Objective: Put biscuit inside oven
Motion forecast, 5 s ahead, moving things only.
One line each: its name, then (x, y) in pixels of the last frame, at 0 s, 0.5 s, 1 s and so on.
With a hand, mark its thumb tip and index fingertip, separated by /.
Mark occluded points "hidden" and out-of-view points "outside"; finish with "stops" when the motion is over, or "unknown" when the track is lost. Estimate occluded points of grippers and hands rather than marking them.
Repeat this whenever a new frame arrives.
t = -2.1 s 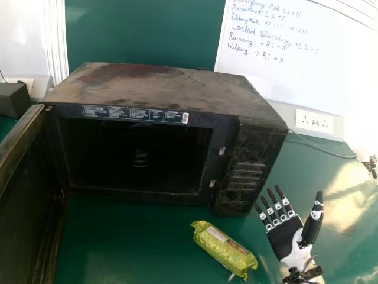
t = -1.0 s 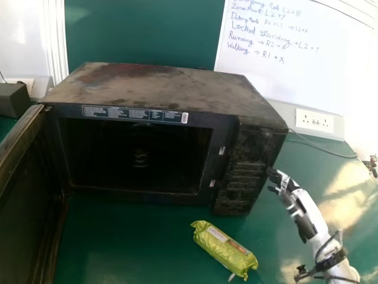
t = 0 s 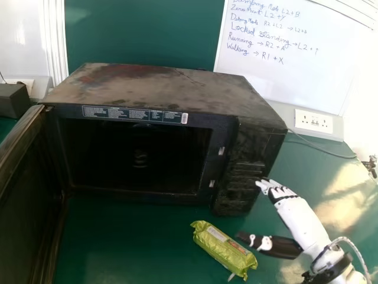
right robot hand: (237, 235)/(249, 179) (225, 249)/(240, 191) (212, 257)/(228, 197) (208, 262)/(223, 204) (208, 264)/(223, 210) (206, 262)/(221, 211) (203, 259)/(219, 213) (201, 258)/(218, 215) (200, 256)/(217, 218) (204, 264)/(220, 227) (208, 269)/(224, 235)

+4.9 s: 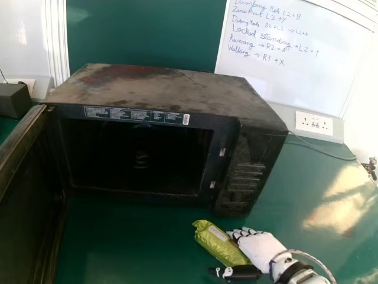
green biscuit packet: (225, 249) (223, 248) (221, 248) (218, 247) (208, 246) (208, 246) (211, 244) (211, 244) (211, 244) (209, 242) (208, 240)
right robot hand: (208, 270)/(223, 235) (210, 262)/(226, 236) (212, 253)/(229, 237) (214, 245)/(230, 238) (214, 235)/(221, 237) (214, 233)/(220, 237) (199, 241)/(213, 217) (194, 248)/(209, 217) (188, 255)/(206, 217) (183, 253)/(202, 217) (179, 251)/(199, 217)

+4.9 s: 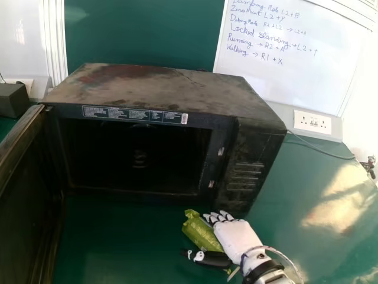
green biscuit packet: (208, 240) (206, 240) (209, 240) (211, 239) (211, 238) (210, 238) (210, 237) (213, 234) (214, 235) (209, 235) (195, 233)
right robot hand: (180, 251)/(200, 217) (177, 251)/(197, 217) (190, 250)/(207, 220) (200, 250)/(214, 224) (204, 252)/(216, 227) (202, 252)/(213, 228) (201, 250)/(212, 226) (200, 239)/(216, 224) (202, 233)/(221, 224) (198, 231)/(218, 224) (184, 228)/(205, 220)

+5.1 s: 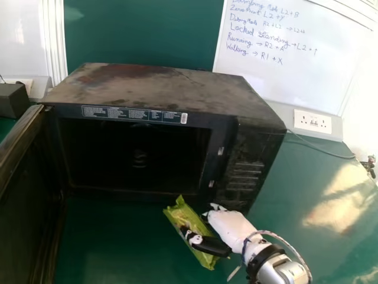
green biscuit packet: (191, 233) (181, 227) (166, 215) (156, 189) (152, 162) (151, 150) stops
right robot hand: (181, 228)/(203, 220) (170, 222)/(192, 214) (157, 209)/(180, 200) (145, 181)/(169, 173) (141, 154)/(164, 148) (139, 141)/(162, 137) (139, 144)/(161, 140) stops

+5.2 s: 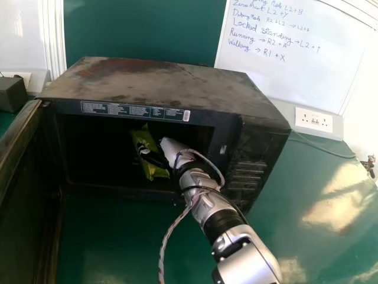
green biscuit packet: (149, 153) (149, 157) (141, 162) (138, 166) (141, 166) (145, 166) (147, 166) (146, 167) (142, 168) stops
black microwave oven door: (28, 208) (28, 208) (28, 208) (28, 208) (30, 208) (32, 207) (33, 207) (32, 208) (31, 209) (33, 212) (37, 214)
right robot hand: (139, 145)/(159, 141) (137, 150)/(158, 144) (131, 156)/(155, 141) (129, 156)/(155, 137) (133, 154)/(156, 130) (139, 157)/(159, 126) (153, 169)/(171, 130) (184, 186)/(195, 137) (227, 205)/(221, 153) (286, 206)/(256, 172) (335, 201)/(291, 191)

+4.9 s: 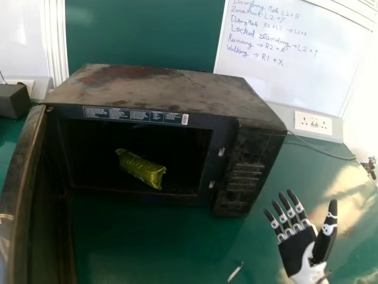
black microwave oven door: (36, 214) (41, 214) (45, 214) (48, 214) (62, 213) (87, 208) (107, 199) (119, 180) (132, 162) (135, 159) (135, 159)
right robot hand: (334, 200)/(289, 189) (337, 203)/(294, 195) (334, 204)/(291, 196) (332, 206)/(290, 198) (331, 206)/(288, 198) (328, 206)/(287, 198) (326, 206)/(285, 198) (323, 207)/(284, 199) (321, 208)/(282, 200) (318, 209)/(281, 201) (314, 210)/(279, 202)
left robot hand: outside outside (0, 283)/(16, 263) (1, 283)/(23, 246) (15, 282)/(41, 231) (45, 279)/(66, 222) (74, 272)/(92, 213) (101, 257)/(122, 203) (129, 242)/(151, 193) (130, 234)/(153, 185) (125, 228)/(148, 179)

